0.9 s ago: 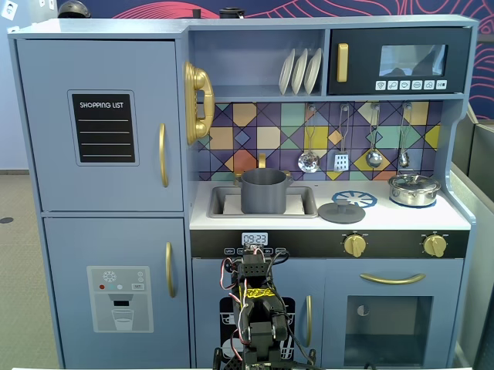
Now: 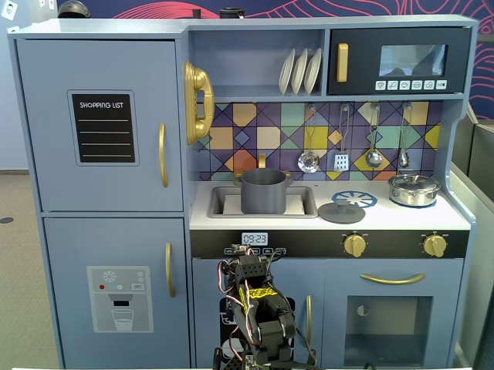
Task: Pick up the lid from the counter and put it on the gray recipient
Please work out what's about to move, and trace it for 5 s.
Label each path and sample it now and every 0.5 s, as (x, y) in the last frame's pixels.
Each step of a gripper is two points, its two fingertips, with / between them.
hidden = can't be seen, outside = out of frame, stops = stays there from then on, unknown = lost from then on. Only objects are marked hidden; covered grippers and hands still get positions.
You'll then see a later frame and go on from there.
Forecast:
gray pot lid: (342, 212) (342, 212) (342, 212) (342, 212) (342, 212) (342, 212) (343, 212) (345, 209) (310, 177) (273, 168) (266, 173)
black robot gripper: (242, 276)/(246, 275) (259, 235)/(267, 236) (303, 191)/(320, 192) (327, 198)/(345, 195) (338, 204)/(356, 200) (340, 208)/(354, 206) (338, 207)/(347, 206) (338, 203)/(346, 202) (305, 172)/(314, 172) (269, 162)/(278, 162) (261, 166)/(269, 166)

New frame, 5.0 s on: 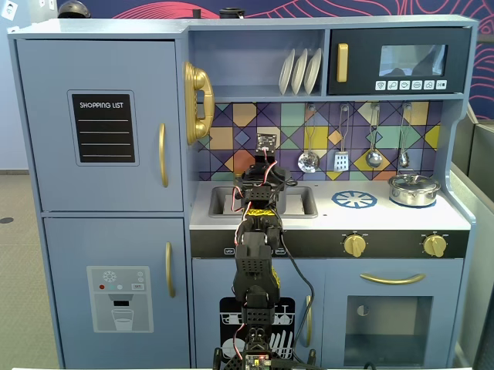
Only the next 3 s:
black robot gripper: (261, 166)/(269, 166) (259, 169)/(272, 169) (258, 173)/(270, 173) (257, 177)/(268, 177) (257, 194)/(267, 194) (258, 229)/(265, 229) (258, 265)/(264, 265)

